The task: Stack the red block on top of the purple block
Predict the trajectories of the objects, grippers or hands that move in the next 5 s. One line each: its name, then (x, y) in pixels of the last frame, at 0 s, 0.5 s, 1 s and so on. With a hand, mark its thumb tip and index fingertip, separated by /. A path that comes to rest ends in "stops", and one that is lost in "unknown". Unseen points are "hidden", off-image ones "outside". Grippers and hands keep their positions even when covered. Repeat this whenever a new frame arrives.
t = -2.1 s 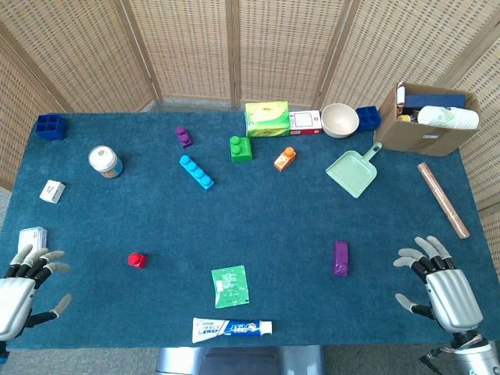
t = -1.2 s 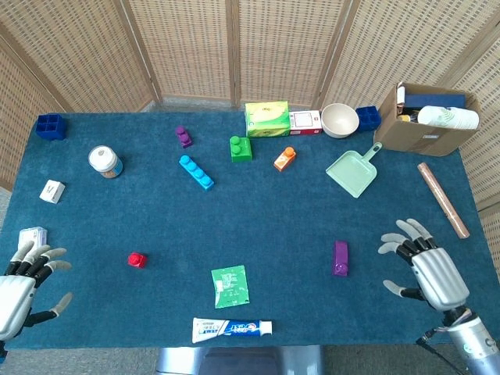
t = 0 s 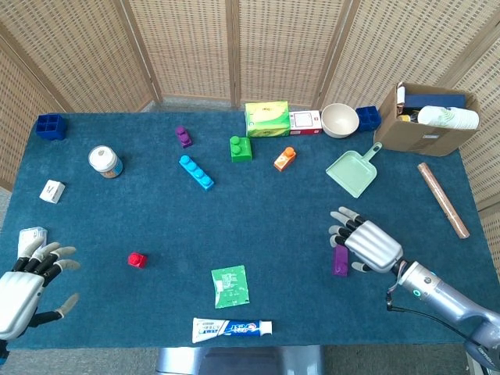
long purple block: (341, 259) (341, 259) (341, 259) (341, 259) (341, 259) (341, 259) (341, 259) (333, 261) (315, 262) (289, 258) (264, 253)
left robot hand: (77, 295)/(79, 266) (78, 298)/(80, 270) (80, 300)/(82, 271) (84, 303)/(86, 274) (81, 305)/(84, 277) (78, 305)/(80, 277) (75, 305)/(77, 277) (75, 304)/(77, 275) (73, 302)/(75, 273) (68, 300)/(69, 272) (62, 299)/(62, 271)
right robot hand: (352, 265)/(333, 245) (355, 266)/(333, 248) (357, 265)/(335, 247) (360, 266)/(340, 249) (355, 268)/(334, 252) (350, 270)/(330, 255) (349, 273)/(330, 260) (339, 276)/(324, 264) (321, 277)/(306, 264) (295, 273)/(280, 260) (270, 266)/(256, 255)

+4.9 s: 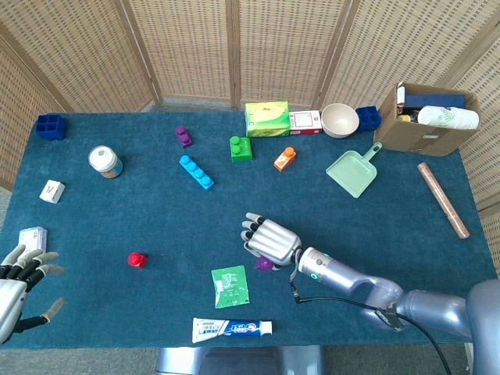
long purple block: (267, 254) (252, 249) (245, 246) stops
left robot hand: (62, 298)/(63, 271) (58, 300)/(58, 272) (55, 300)/(55, 273) (54, 301)/(54, 274) (58, 300)/(58, 273) (71, 296)/(73, 268) (87, 291)/(91, 262) (93, 288)/(99, 258) (102, 281)/(108, 250) (111, 276)/(119, 246) (122, 275)/(129, 246)
right robot hand: (273, 267)/(259, 255) (258, 263)/(244, 252) (249, 260)/(235, 248) (250, 258)/(233, 246) (252, 255)/(224, 235) (280, 237)/(254, 212) (344, 219)/(333, 192) (391, 239)/(389, 217) (412, 245)/(413, 223) (420, 245)/(423, 223) (425, 245)/(428, 223)

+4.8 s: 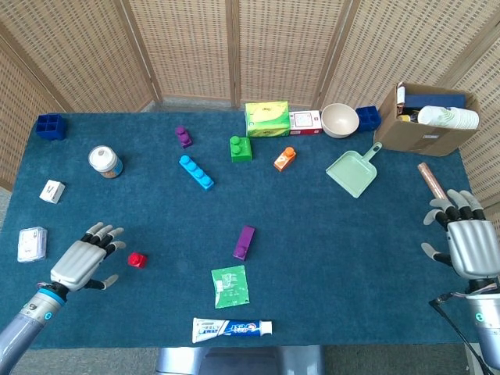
small red block: (137, 260) (137, 260) (137, 260) (137, 260) (137, 261) (145, 257) (160, 250) (183, 245) (207, 248) (222, 248) (232, 248)
left robot hand: (117, 276)/(125, 246) (129, 273)/(136, 246) (133, 272)/(139, 247) (133, 270)/(141, 250) (133, 269)/(141, 252) (141, 264)/(149, 248) (155, 257)/(164, 241) (179, 252)/(187, 237) (202, 255)/(211, 239) (218, 255)/(226, 240) (228, 255)/(236, 240)
right robot hand: (423, 245)/(425, 223) (428, 245)/(431, 223) (432, 246)/(436, 225) (434, 246)/(438, 225) (435, 247)/(440, 226) (436, 248)/(440, 227) (436, 249)/(441, 228) (442, 254)/(448, 233) (449, 257)/(455, 236) (453, 258)/(460, 238) (457, 260)/(465, 239)

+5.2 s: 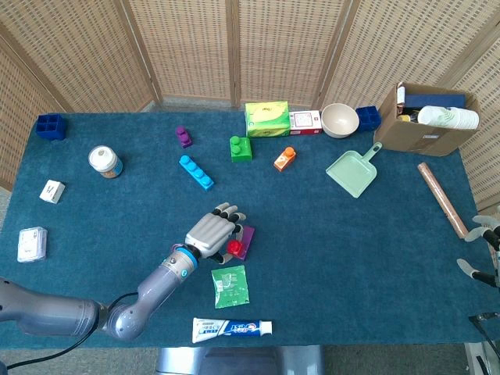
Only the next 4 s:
left robot hand: (231, 255)/(239, 239) (235, 255)/(243, 240) (237, 257)/(245, 241) (237, 257)/(245, 241) (237, 257)/(248, 238) (235, 254)/(251, 220) (192, 250)/(208, 207) (112, 258)/(118, 211) (48, 282)/(44, 237)
right robot hand: (458, 260)/(466, 240) (462, 262)/(470, 241) (463, 262)/(472, 242) (464, 263)/(473, 243) (466, 263)/(474, 243) (465, 263)/(474, 243) (463, 260)/(471, 239) (451, 258)/(457, 229) (433, 263)/(437, 228)

